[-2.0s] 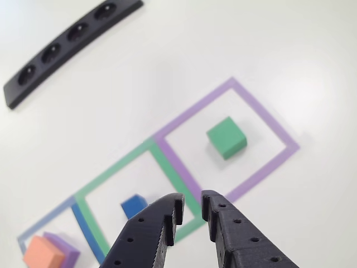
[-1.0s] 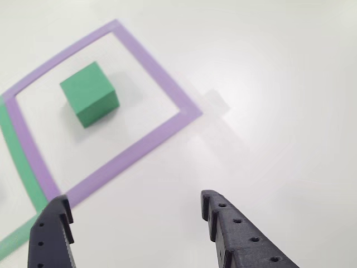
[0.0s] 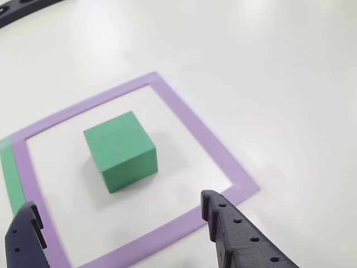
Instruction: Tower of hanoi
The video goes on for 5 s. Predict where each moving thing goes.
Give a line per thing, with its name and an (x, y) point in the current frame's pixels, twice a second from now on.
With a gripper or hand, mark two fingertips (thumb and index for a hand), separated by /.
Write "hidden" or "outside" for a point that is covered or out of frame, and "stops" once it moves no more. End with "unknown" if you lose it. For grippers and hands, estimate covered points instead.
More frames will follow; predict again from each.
green cube: (121, 151) (122, 175) (132, 195) (150, 209) (155, 215) (164, 208) stops
small blue cube: hidden hidden hidden hidden hidden hidden hidden (102, 145) (145, 124) (209, 139) (275, 191)
orange block: hidden hidden hidden hidden hidden hidden hidden (2, 171) (36, 130) (97, 116) (128, 140)
large purple block: hidden hidden hidden hidden hidden hidden hidden (8, 171) (46, 135) (105, 124) (137, 153)
black robot gripper: (32, 202)/(205, 192) (32, 202)/(205, 192) (32, 202)/(205, 192) (42, 199)/(205, 192) (90, 193)/(205, 192) (118, 192)/(206, 192) stops

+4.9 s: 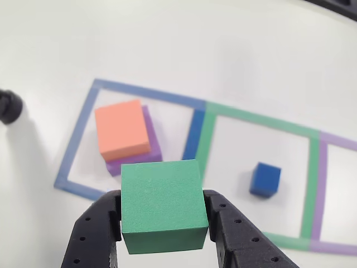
green cube: (164, 206) (164, 206) (164, 206) (164, 206) (163, 207) (158, 191) (152, 176) (101, 162) (50, 147) (9, 136) hidden
small blue cube: (266, 180) (315, 234) (344, 267) hidden hidden hidden (300, 242) (245, 205) (190, 167) (144, 141) (135, 160)
orange block: (122, 130) (149, 181) (164, 214) (163, 220) (161, 227) (156, 207) (151, 186) (104, 170) (56, 154) (18, 141) hidden
large purple block: (132, 142) (158, 197) (174, 232) (173, 238) (172, 245) (167, 219) (162, 193) (115, 177) (68, 160) (30, 147) hidden
black robot gripper: (118, 192)/(206, 192) (118, 192)/(206, 192) (115, 192)/(206, 192) (108, 192)/(206, 192) (100, 193)/(205, 192) (131, 193)/(205, 192) (161, 193)/(205, 192) (135, 193)/(205, 192) (109, 193)/(205, 192) (86, 193)/(205, 192) (75, 194)/(205, 192)

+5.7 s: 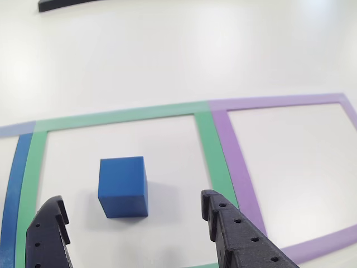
green cube: hidden hidden hidden hidden hidden hidden hidden (151, 135) (146, 158) (166, 217) (173, 229)
small blue cube: (123, 187) (136, 189) (149, 195) (165, 205) (173, 205) stops
orange block: hidden hidden hidden hidden hidden hidden hidden (152, 141) (146, 165) (165, 226) (172, 241)
large purple block: hidden hidden hidden hidden (0, 218) (53, 191) (120, 157) (158, 147) (154, 172) (172, 232) (178, 249)
black robot gripper: (59, 196)/(205, 192) (63, 195)/(205, 192) (82, 194)/(205, 192) (119, 192)/(205, 192) (137, 192)/(207, 192) (141, 192)/(207, 192) stops

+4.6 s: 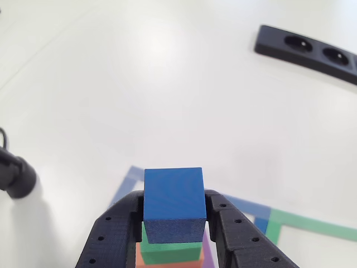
green cube: (171, 231) (174, 229) (177, 228) (177, 230) (177, 245) (177, 251) (165, 196) (150, 187) (142, 190) (159, 193) (146, 211)
small blue cube: (175, 204) (175, 204) (175, 204) (174, 207) (172, 225) (174, 242) (162, 190) (145, 181) (133, 184) (144, 191) (128, 217)
orange block: (170, 240) (172, 242) (175, 243) (174, 246) (173, 256) (175, 257) (163, 200) (151, 190) (147, 192) (171, 196) (163, 207)
large purple block: (177, 246) (179, 250) (180, 254) (180, 256) (180, 263) (180, 261) (168, 204) (157, 193) (155, 196) (183, 198) (177, 202)
black robot gripper: (141, 192)/(207, 192) (141, 192)/(207, 192) (141, 192)/(207, 192) (130, 192)/(207, 192) (102, 193)/(205, 192) (164, 193)/(205, 192) (174, 194)/(205, 192) stops

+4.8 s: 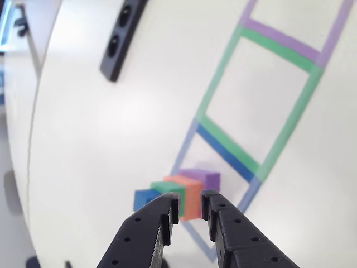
large purple block: (198, 192) (152, 222) (114, 251) (97, 267) (104, 267) stops

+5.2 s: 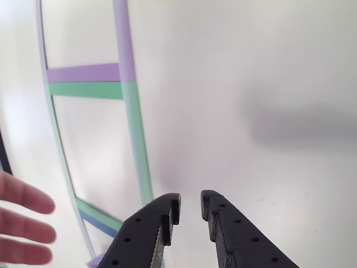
green cube: hidden hidden hidden hidden hidden hidden hidden (4, 16) (7, 9) stops
orange block: hidden hidden (92, 267) (92, 267) hidden hidden (2, 54) (27, 14) (34, 9) stops
large purple block: (105, 266) (105, 266) (105, 266) (105, 266) (107, 265) (77, 184) (25, 49) (54, 12) (61, 8) stops
human hand: (3, 267)/(49, 256) (59, 267)/(86, 267) (50, 267)/(84, 266) (14, 267)/(50, 265) (65, 264)/(69, 259) (78, 175)/(63, 162) (33, 30)/(25, 8) outside outside outside outside

